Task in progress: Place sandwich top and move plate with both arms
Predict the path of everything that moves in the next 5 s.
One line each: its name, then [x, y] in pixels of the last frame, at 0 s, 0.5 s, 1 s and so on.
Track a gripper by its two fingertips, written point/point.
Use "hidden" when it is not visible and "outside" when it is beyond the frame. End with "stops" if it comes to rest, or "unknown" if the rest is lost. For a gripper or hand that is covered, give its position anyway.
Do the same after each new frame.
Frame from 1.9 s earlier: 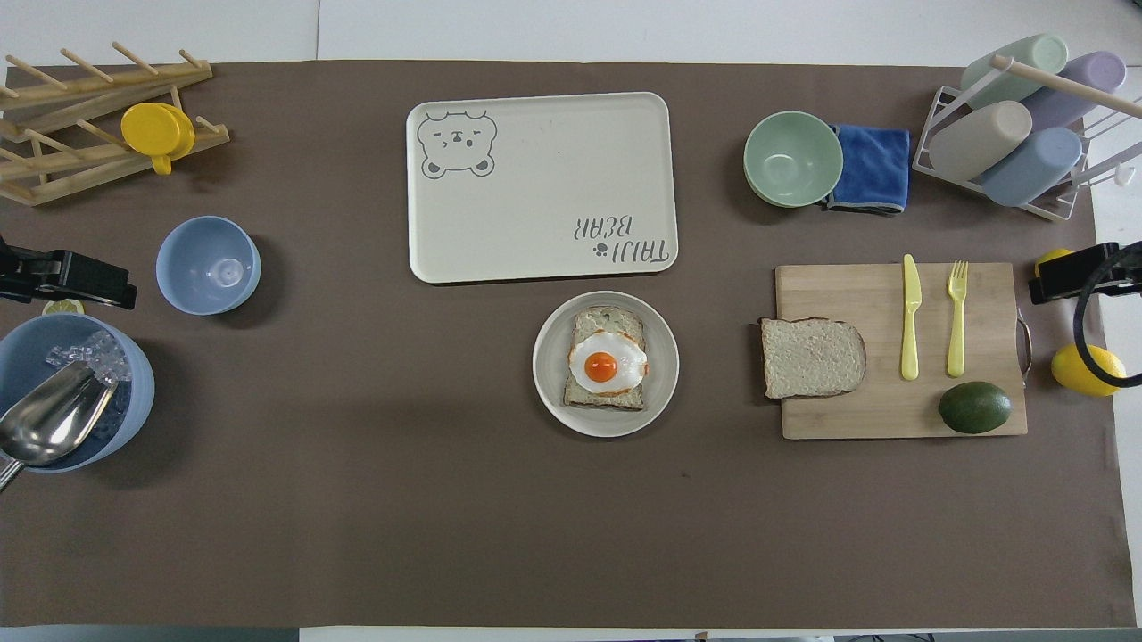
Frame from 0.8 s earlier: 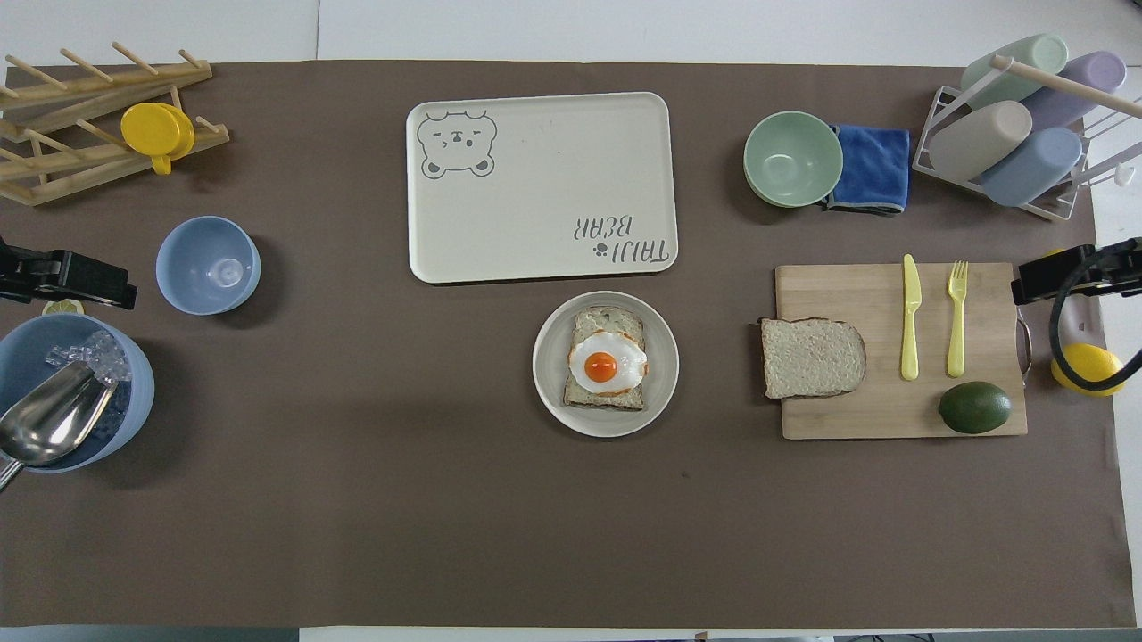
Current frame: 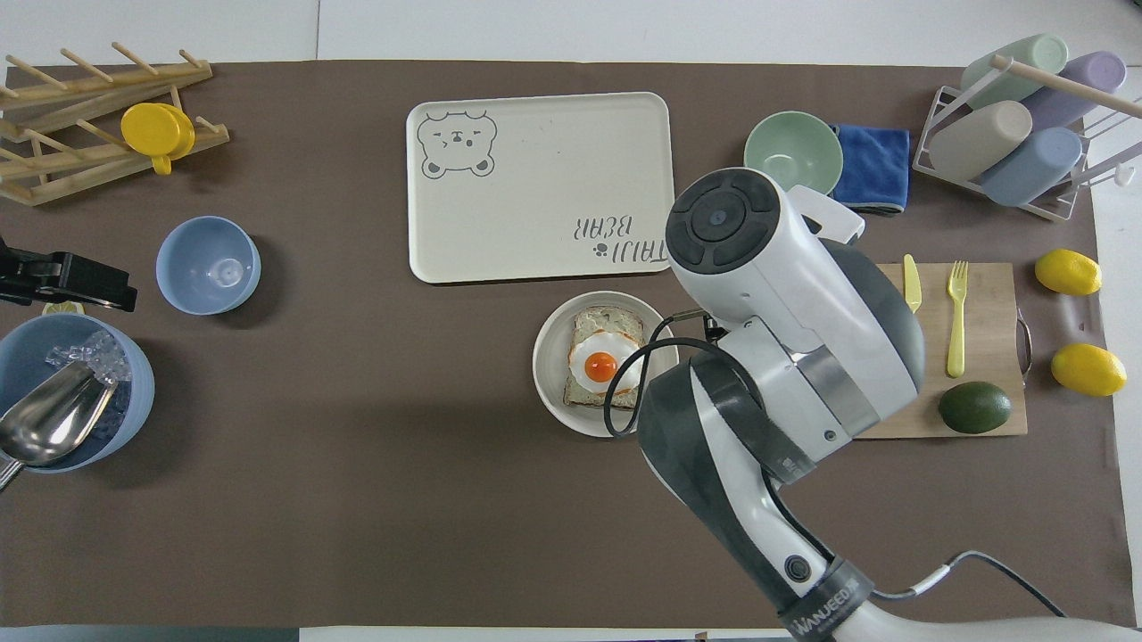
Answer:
plain bread slice: hidden [812, 358] [812, 358] [812, 358] [812, 358] [819, 358] [816, 355] [764, 349] [651, 361] [610, 368] [612, 363]
robot's left gripper: [122, 297]/[25, 293] [122, 300]/[24, 295] [124, 307]/[27, 303] [113, 302]/[16, 302] [117, 297]/[19, 304] [140, 301]/[41, 305] [156, 313]/[58, 315] [164, 343]/[68, 345] [168, 350]/[73, 352] stops
robot's right gripper: [835, 325]/[751, 338] [805, 358]/[734, 364] [817, 365]/[751, 369] [813, 368]/[757, 371] [811, 370]/[760, 373] [808, 369]/[767, 373] [798, 376]/[788, 377] [764, 355]/[757, 356] [658, 359]/[652, 359] [607, 396]/[601, 396] [601, 389]/[595, 389]

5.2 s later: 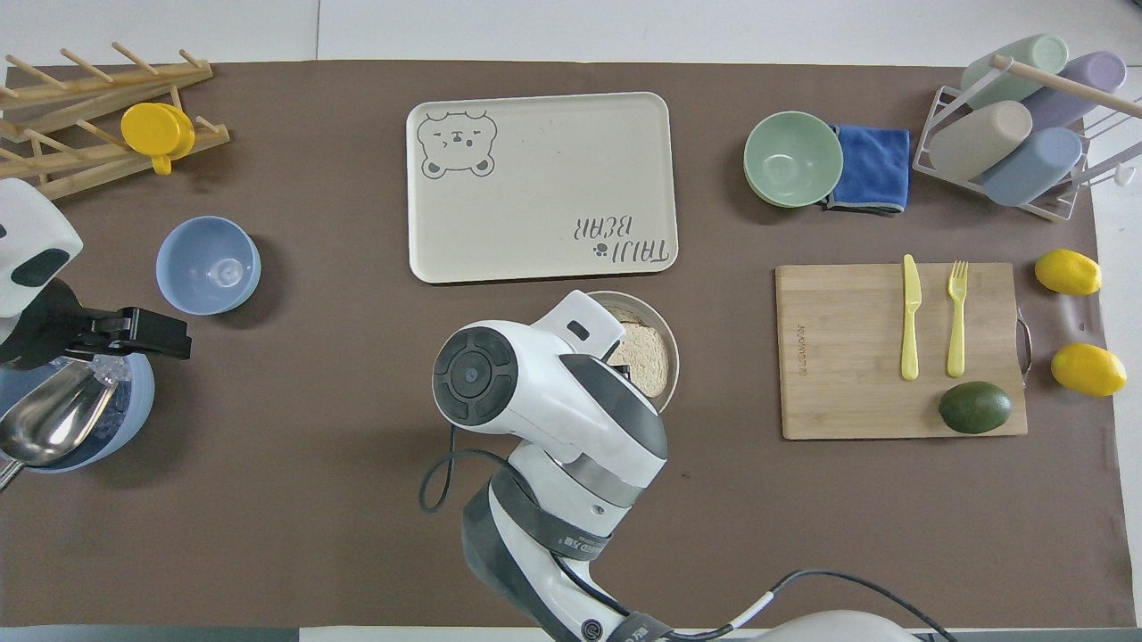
plain bread slice: [614, 358] [614, 358] [614, 358] [614, 358] [614, 358] [614, 358] [614, 358] [614, 358] [614, 358] [615, 353] [593, 313]
round white plate: [605, 364] [605, 364] [605, 364] [605, 364] [605, 364] [605, 364] [605, 364] [605, 364] [605, 364] [604, 360] [581, 324]
bread slice with fried egg: [605, 360] [605, 360] [605, 360] [605, 360] [605, 360] [605, 360] [605, 360] [605, 360] [605, 360] [604, 356] [584, 321]
robot's left gripper: [179, 346]/[87, 349] [212, 340]/[128, 346] [226, 341]/[146, 348] [256, 329]/[184, 340] [398, 327]/[333, 338] [518, 334]/[458, 344] [544, 348]/[494, 357] [555, 361]/[516, 368] [547, 367]/[530, 370] [544, 372]/[542, 373] [518, 346]/[516, 346]
robot's right gripper: [595, 381]/[589, 382] [575, 381]/[568, 381] [589, 373]/[543, 374] [691, 316]/[613, 310] [953, 313]/[854, 295] [1080, 313]/[980, 298] [1115, 318]/[1015, 308] outside/[1048, 321] outside/[1082, 308] stops

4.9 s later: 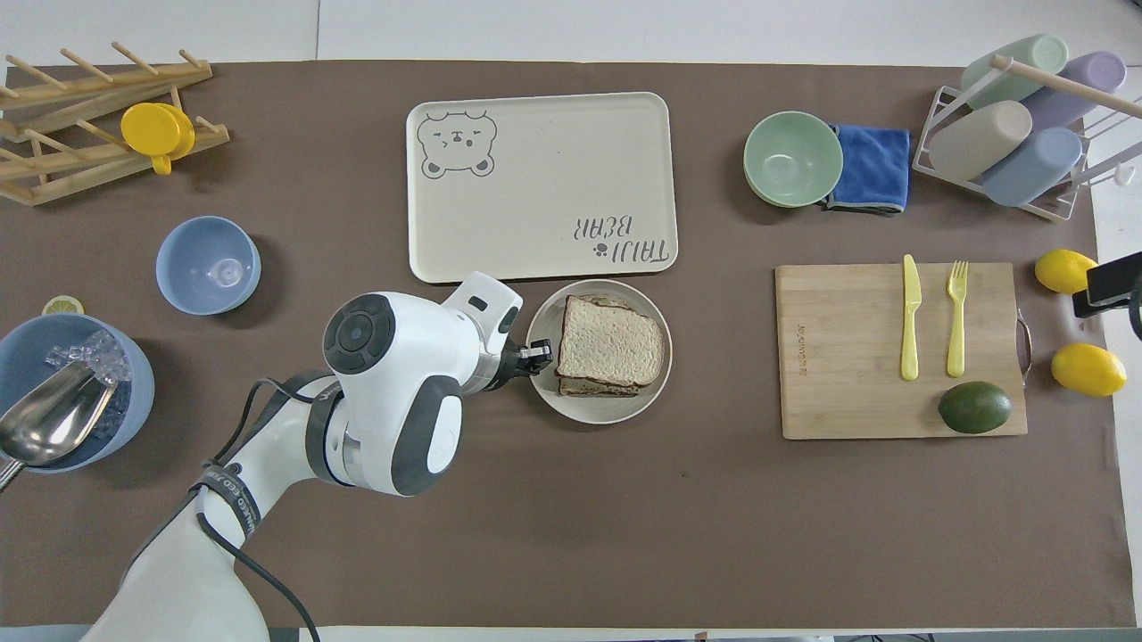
plain bread slice: [610, 342] [547, 235] [516, 173] [519, 150] [526, 155] stops
round white plate: [598, 351] [538, 251] [509, 189] [512, 168] [519, 172] stops
bread slice with fried egg: [600, 348] [541, 249] [512, 190] [517, 169] [523, 175] stops
robot's left gripper: [533, 362]/[531, 362] [464, 272]/[462, 273] [436, 208]/[434, 209] [452, 195]/[450, 197] [465, 204]/[460, 209] [445, 184]/[400, 217] [323, 172]/[260, 207] [210, 225]/[126, 246] [135, 313]/[37, 325] [160, 311]/[66, 318] [153, 305]/[59, 309]

